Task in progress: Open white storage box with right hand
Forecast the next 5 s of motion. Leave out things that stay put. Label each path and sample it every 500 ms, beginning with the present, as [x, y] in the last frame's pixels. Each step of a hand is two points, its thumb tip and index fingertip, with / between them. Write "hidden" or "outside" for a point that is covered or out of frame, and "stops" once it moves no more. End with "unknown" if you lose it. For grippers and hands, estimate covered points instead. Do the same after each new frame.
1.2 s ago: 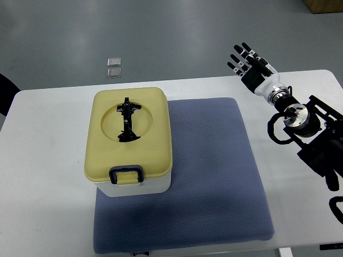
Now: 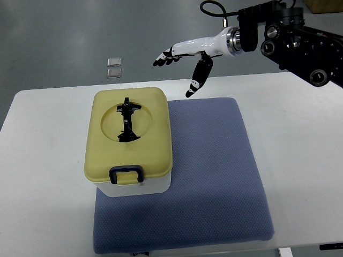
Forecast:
yellow box lid with black handle: [129, 133] [129, 133] [129, 133] [127, 124] [124, 113] [122, 102] [181, 72] [249, 76] [250, 105] [233, 132] [220, 147]
white and black robot hand: [187, 96]/[154, 65] [165, 99]/[125, 69] [151, 107]/[109, 77] [143, 98]/[108, 75] [136, 84]/[110, 70] [128, 71]/[112, 66] [186, 41]/[172, 37] [255, 51]/[242, 49] [255, 85]/[243, 83] [234, 115]/[222, 113] [221, 134]/[200, 122]

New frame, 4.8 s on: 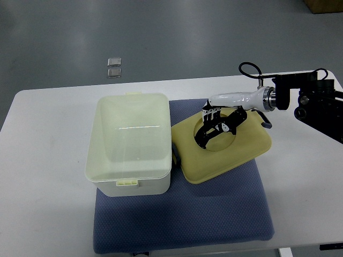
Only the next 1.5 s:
yellow box lid with black handle: [221, 143] [218, 153] stops
white and black robot hand: [219, 127]/[206, 125] [224, 144]/[191, 118] [228, 107]/[207, 68] [239, 51]/[234, 26]

